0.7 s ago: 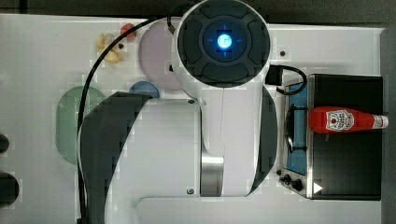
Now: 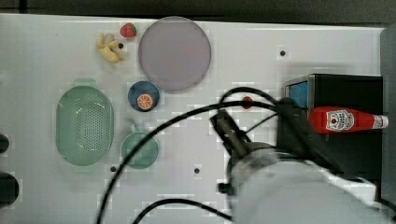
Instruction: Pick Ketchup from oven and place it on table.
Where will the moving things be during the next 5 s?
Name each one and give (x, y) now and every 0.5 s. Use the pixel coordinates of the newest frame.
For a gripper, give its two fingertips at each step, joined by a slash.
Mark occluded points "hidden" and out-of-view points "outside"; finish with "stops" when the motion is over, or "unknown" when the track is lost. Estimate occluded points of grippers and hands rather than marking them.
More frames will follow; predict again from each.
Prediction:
red ketchup bottle: (345, 120) (345, 120) (345, 120) (345, 120) (345, 120) (345, 120) (325, 114) (274, 99) (224, 88) (179, 97) hidden
robot gripper: (252, 149)/(243, 192) (309, 121)/(306, 166) (349, 108)/(348, 150) (357, 104)/(356, 141) (354, 104)/(354, 137) (352, 108)/(352, 134) (330, 103)/(330, 126) (280, 87)/(281, 112) (230, 75)/(231, 102) (184, 87)/(184, 108) (204, 108)/(204, 124)

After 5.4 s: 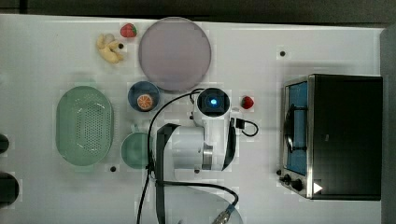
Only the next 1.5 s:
robot gripper: (212, 117)/(212, 132) (215, 106)/(215, 131) (217, 95)/(217, 130) (219, 85)/(219, 129)

